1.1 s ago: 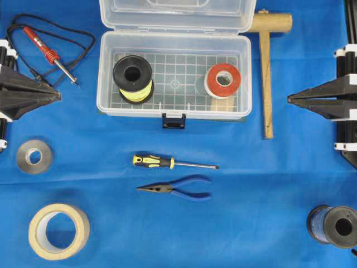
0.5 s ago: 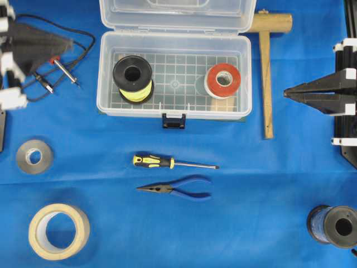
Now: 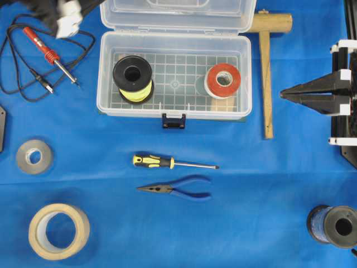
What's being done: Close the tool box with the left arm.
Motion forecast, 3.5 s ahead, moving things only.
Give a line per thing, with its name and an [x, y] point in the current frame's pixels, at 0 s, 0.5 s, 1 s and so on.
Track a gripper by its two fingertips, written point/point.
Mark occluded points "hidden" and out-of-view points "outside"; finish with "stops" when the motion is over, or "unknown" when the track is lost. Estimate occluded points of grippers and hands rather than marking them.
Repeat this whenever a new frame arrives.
clear plastic tool box: [175, 59] [175, 59] [175, 59] [176, 59] [177, 60] [176, 68] stops
robot's left gripper: outside outside outside outside outside/[159, 38] [144, 75]/[136, 120] [126, 95]/[113, 143] [68, 85]/[58, 137]
robot's right gripper: [305, 82]/[304, 74] [298, 81]/[297, 74] [296, 77]/[296, 70] [296, 74]/[296, 66] [296, 74]/[296, 66] [296, 73]/[296, 66] stops

